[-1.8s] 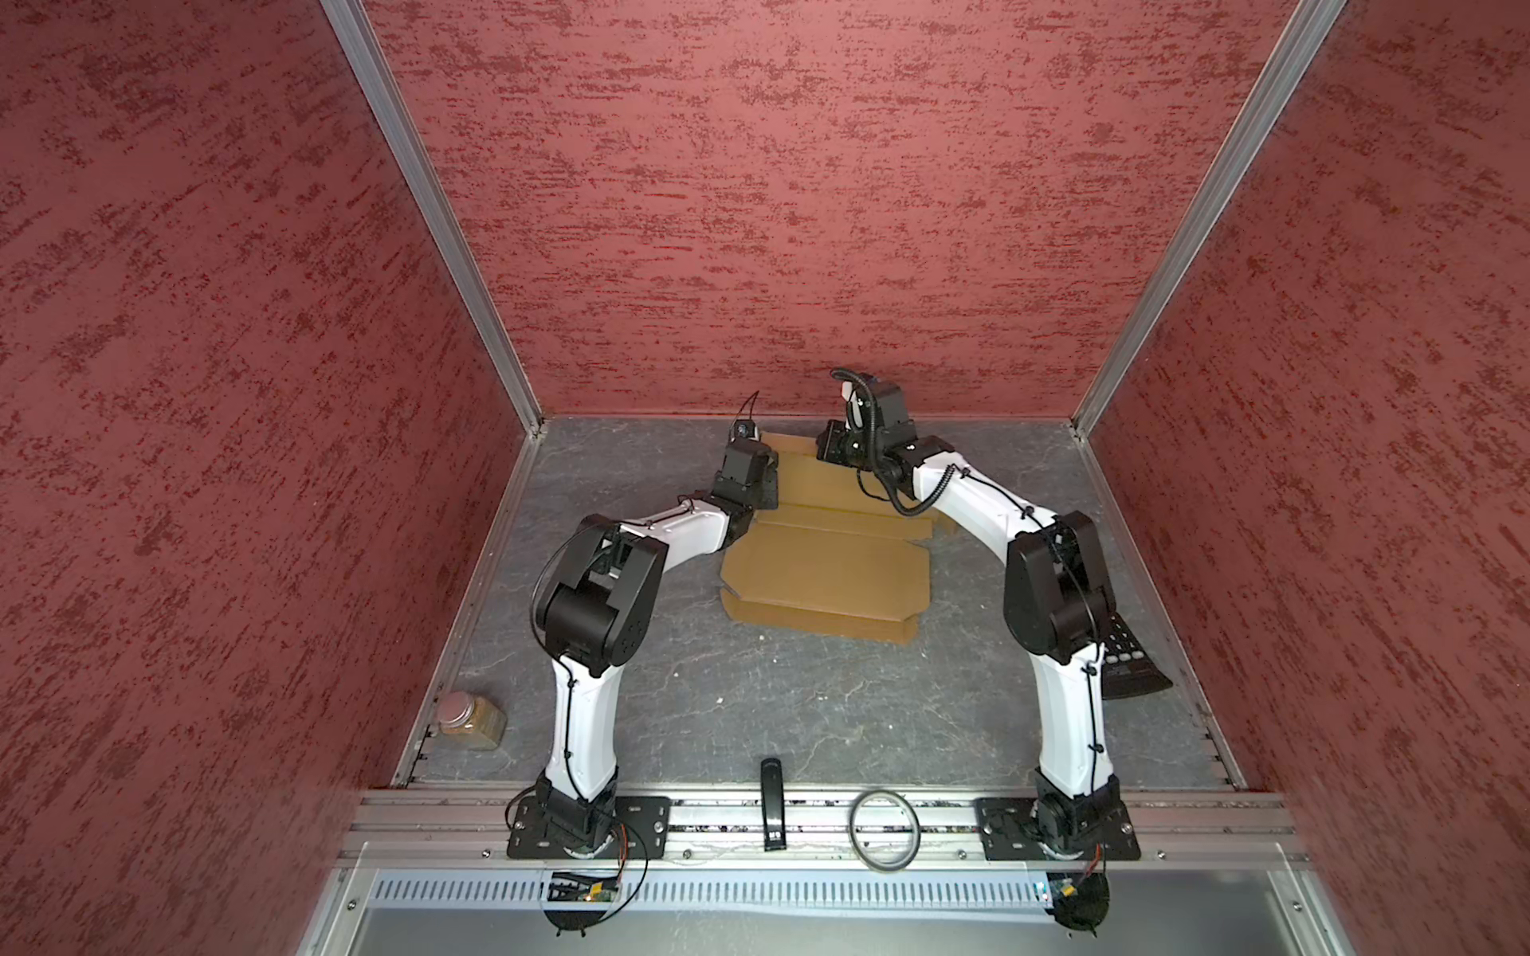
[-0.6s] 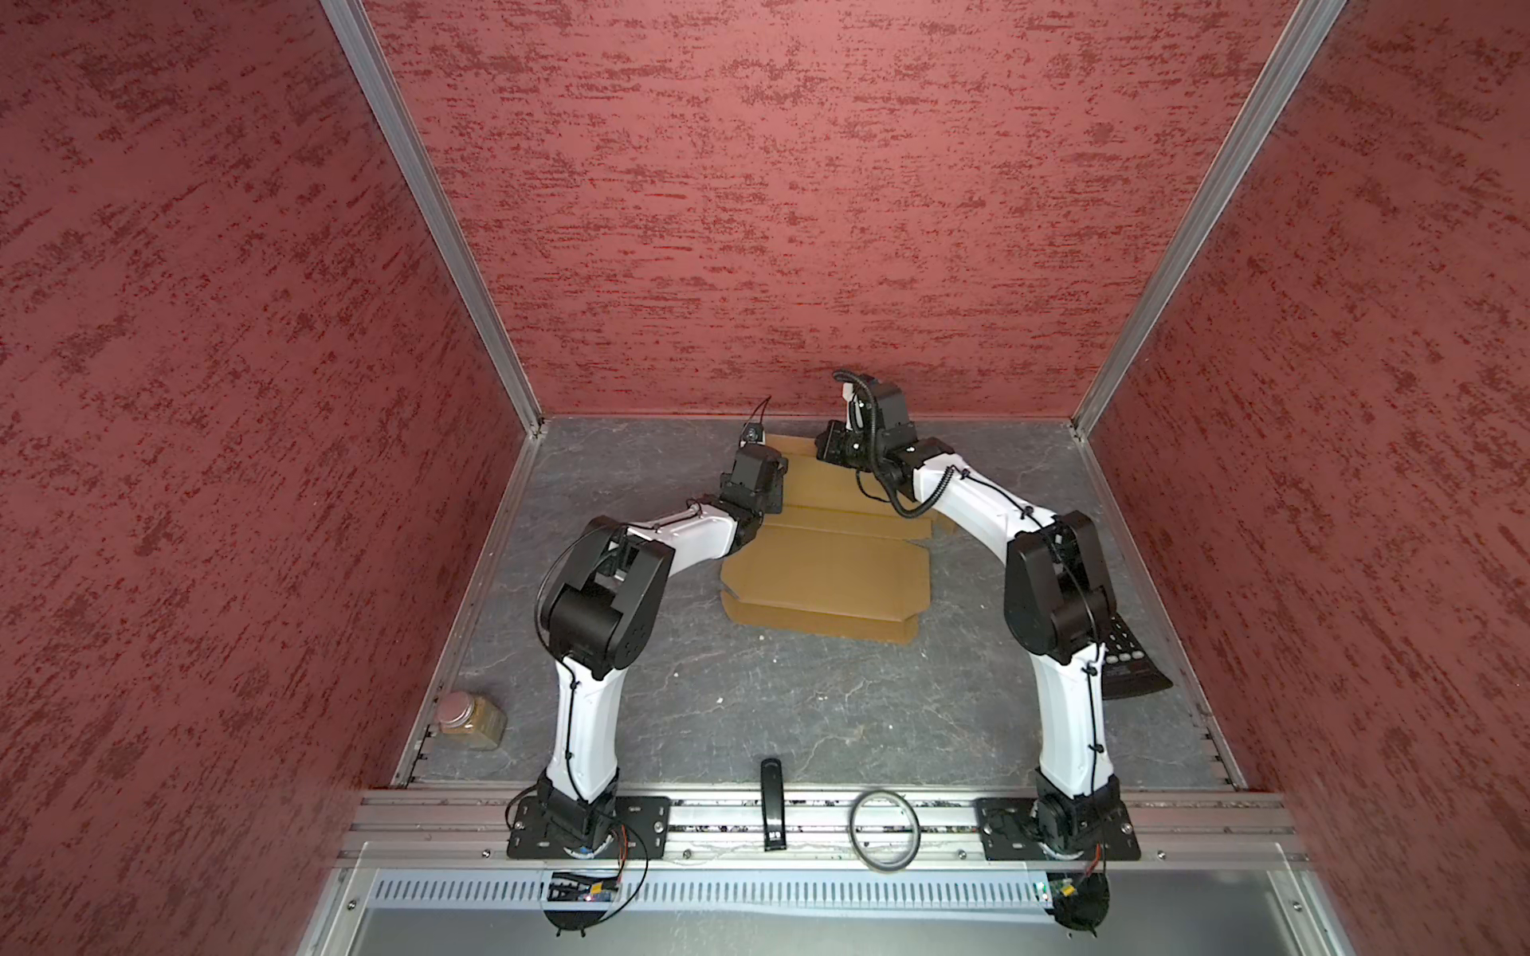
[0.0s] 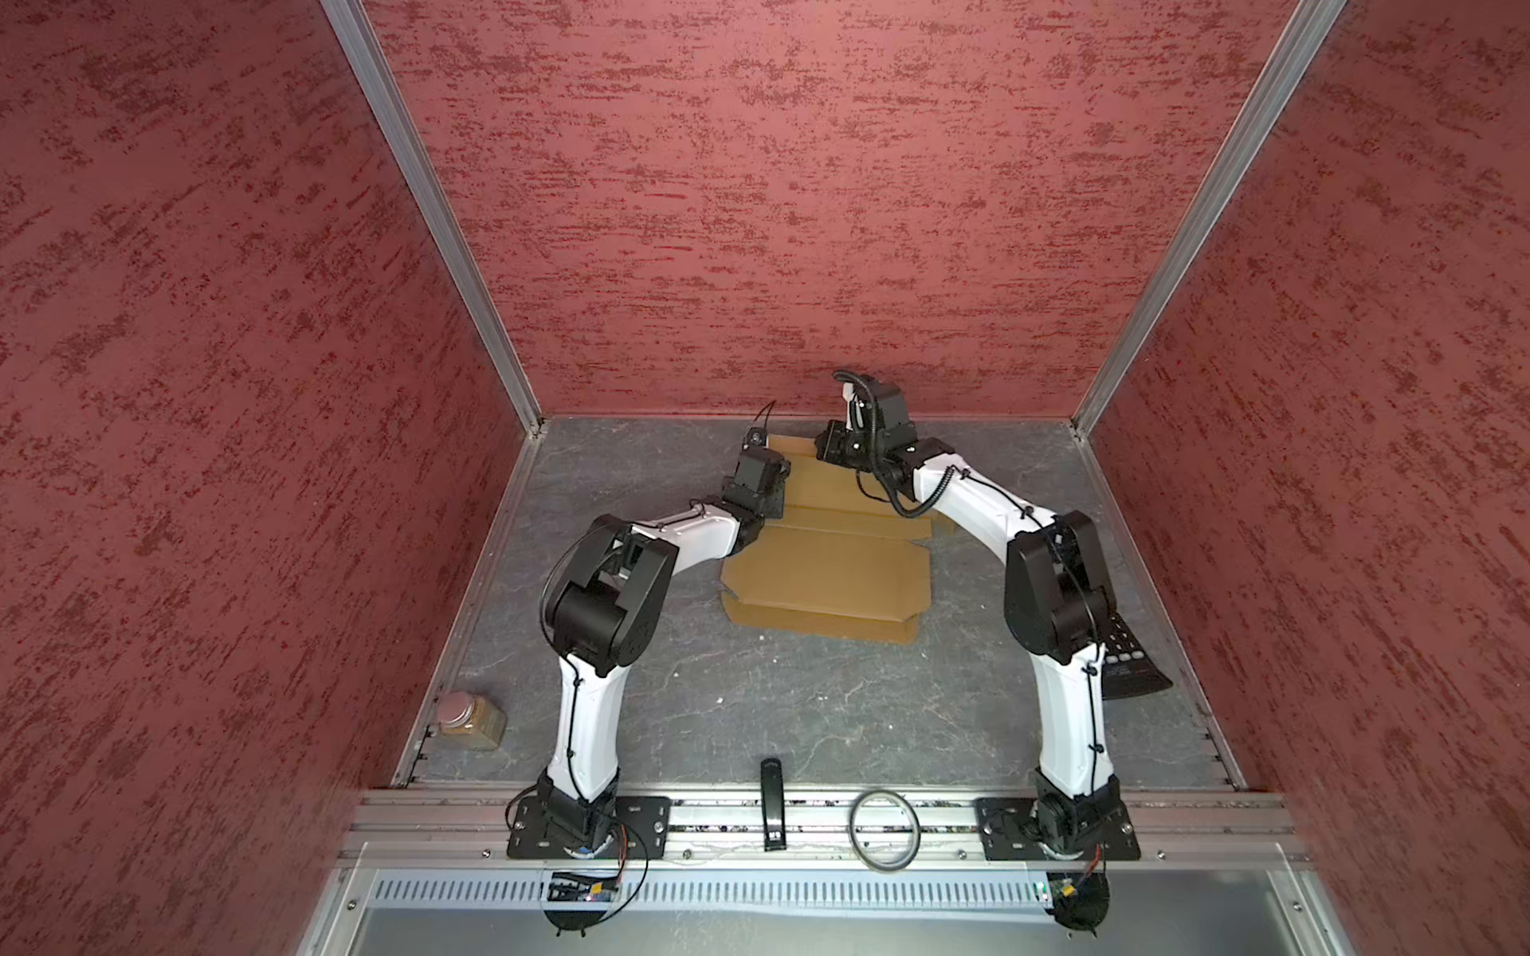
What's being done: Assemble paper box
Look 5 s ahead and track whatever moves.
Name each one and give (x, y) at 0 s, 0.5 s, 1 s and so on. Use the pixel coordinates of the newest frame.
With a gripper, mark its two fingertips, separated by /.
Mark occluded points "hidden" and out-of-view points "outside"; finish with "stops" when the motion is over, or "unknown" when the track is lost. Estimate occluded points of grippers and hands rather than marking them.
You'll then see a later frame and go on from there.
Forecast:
robot's left gripper: (753, 481)/(766, 482) (754, 477)/(764, 478) (753, 478)/(760, 479) (755, 478)/(757, 478) (750, 477)/(761, 478) (743, 480)/(759, 480) (739, 492)/(757, 491) (736, 482)/(756, 480) (728, 477)/(748, 473) (719, 469)/(738, 465) (725, 450)/(743, 445)

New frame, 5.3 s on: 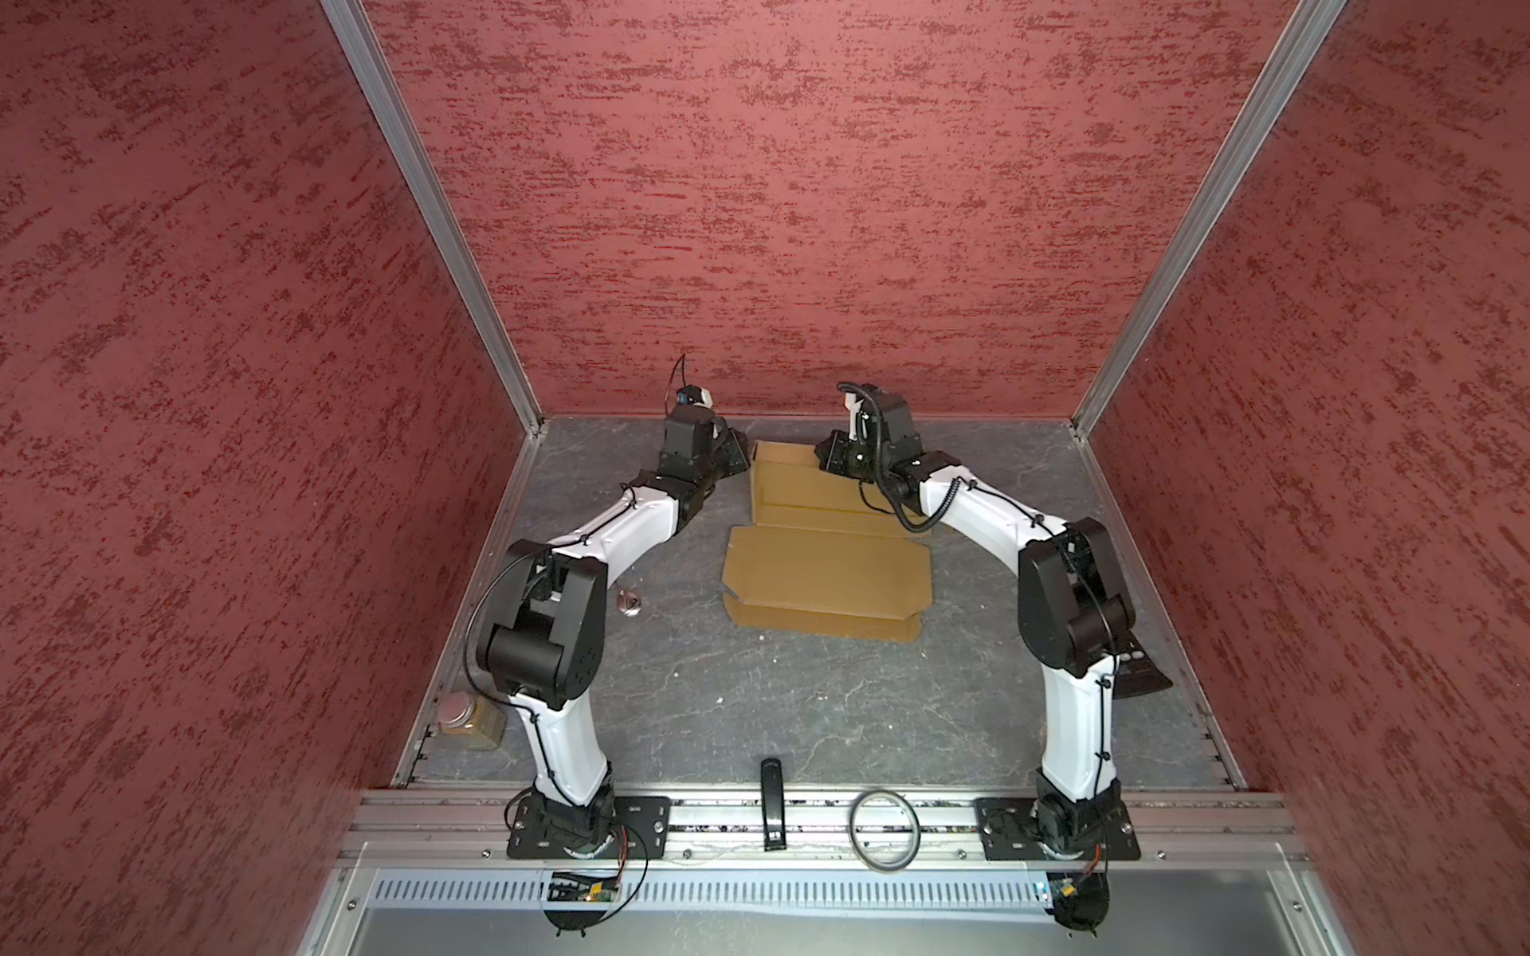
robot's left gripper: (730, 442)/(746, 437) (746, 446)/(760, 441) (753, 455)/(766, 451) (754, 454)/(764, 450) (749, 457)/(768, 451) (739, 462)/(761, 456) (740, 480)/(760, 476) (750, 486)/(768, 485) stops

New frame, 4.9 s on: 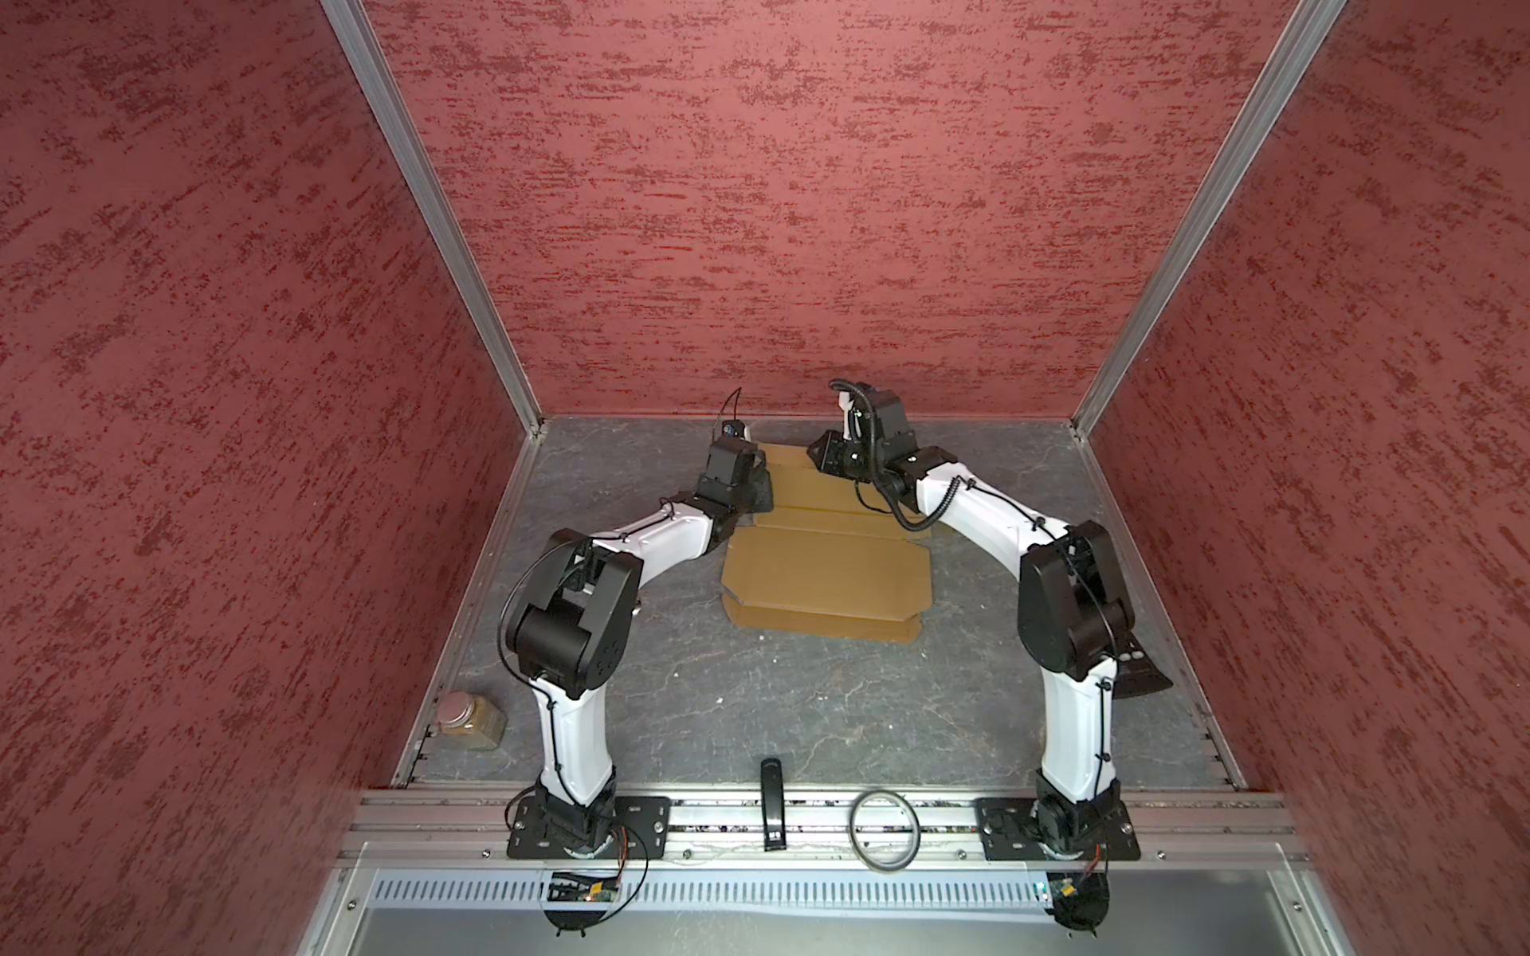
robot's right gripper: (811, 449)/(819, 452) (811, 449)/(819, 452) (811, 450)/(819, 452) (810, 449)/(817, 451) (809, 448)/(817, 450) (818, 449)/(833, 453) (859, 447)/(879, 452) (880, 459)/(907, 466) (879, 464)/(906, 471) (892, 457)/(920, 464) (892, 459)/(921, 465)

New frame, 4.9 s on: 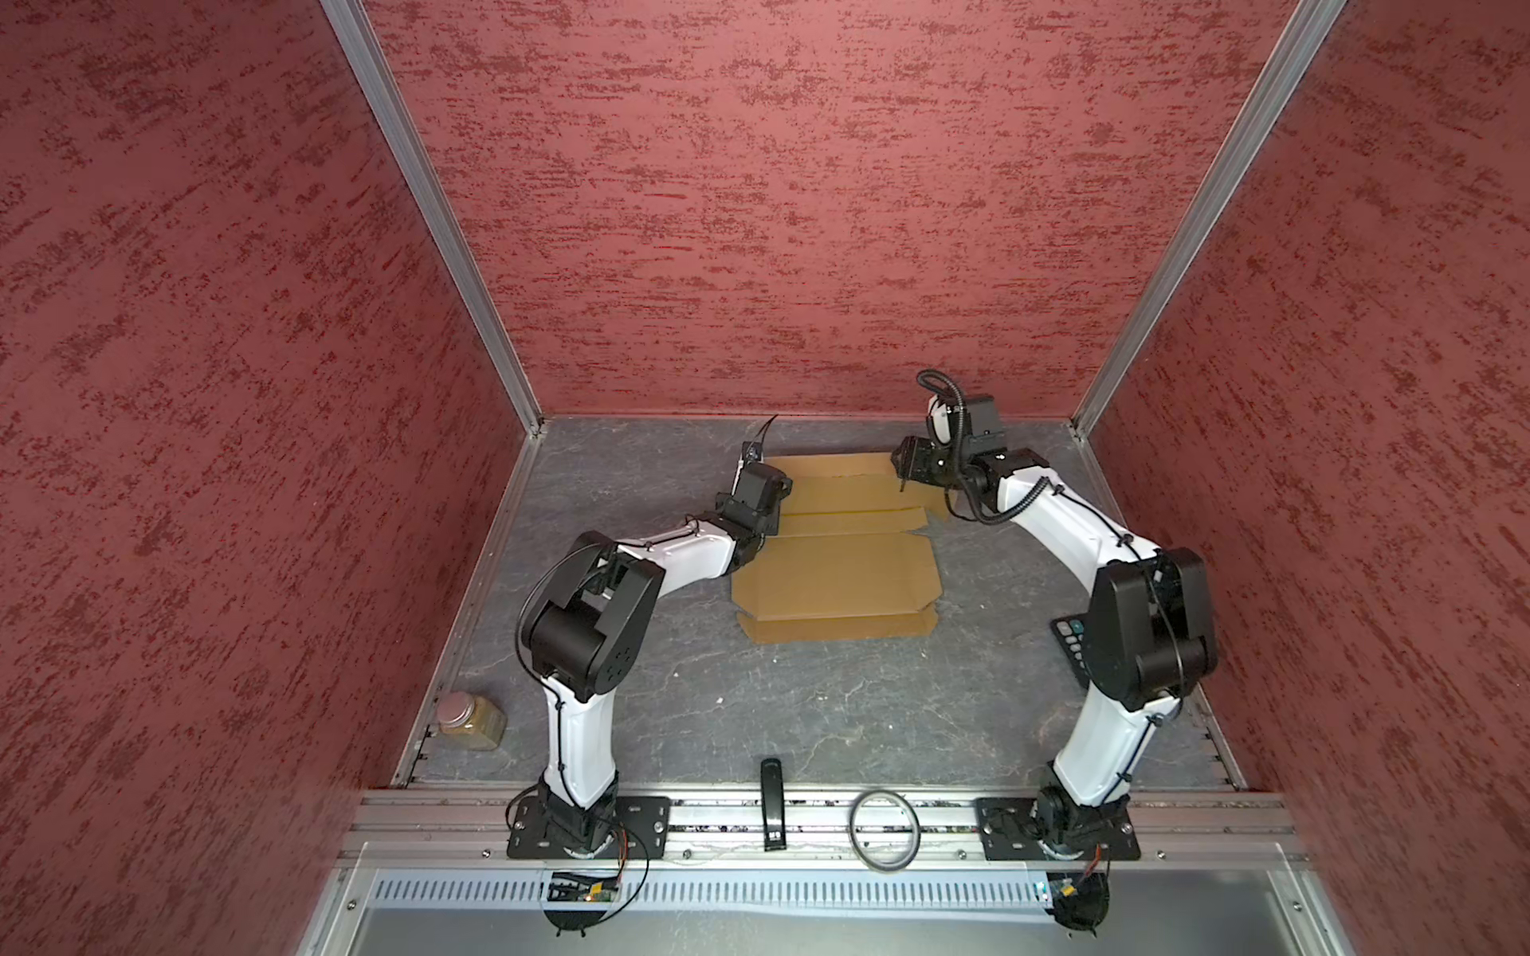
robot's right gripper: (894, 457)/(923, 463) (883, 461)/(906, 468) (893, 476)/(921, 485) (922, 479)/(937, 484) (935, 507)/(936, 507) (938, 517)/(940, 518) (939, 520)/(944, 521) (938, 526)/(947, 529) (936, 523)/(946, 528) (923, 529)/(939, 536) (911, 532)/(930, 539)

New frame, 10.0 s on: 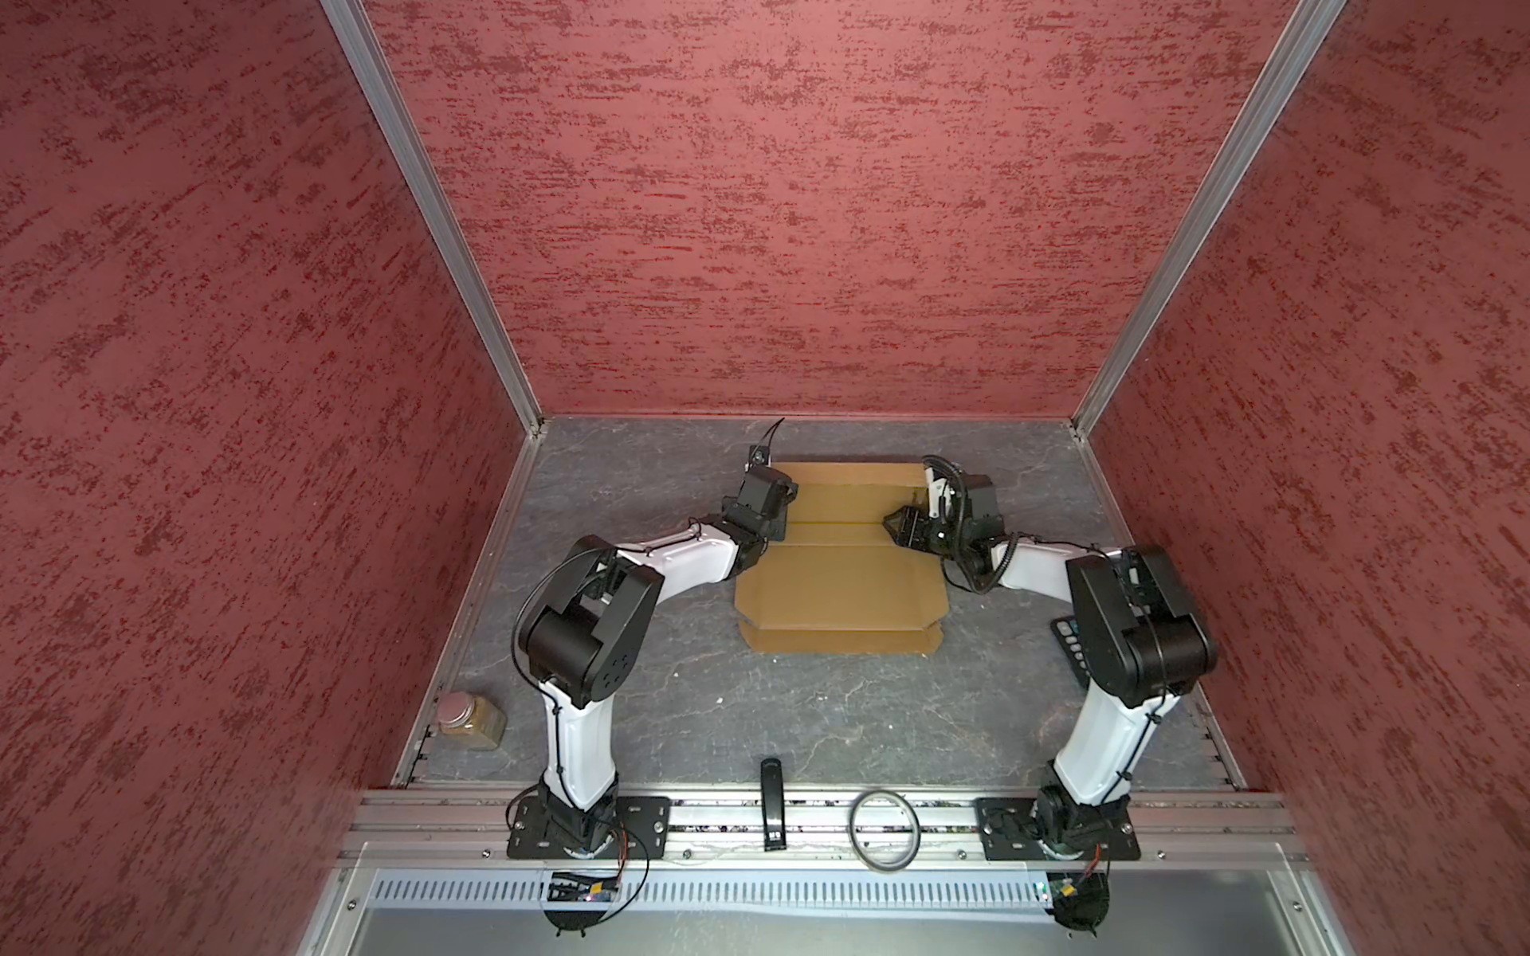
robot's right gripper: (885, 521)/(909, 527) (882, 523)/(905, 530) (893, 514)/(922, 520) (925, 537)/(925, 537) (929, 580)/(929, 580) (932, 583)/(933, 584) (946, 497)/(970, 503) (938, 494)/(959, 498) (940, 489)/(942, 489) (939, 497)/(940, 497) (934, 500)/(934, 500)

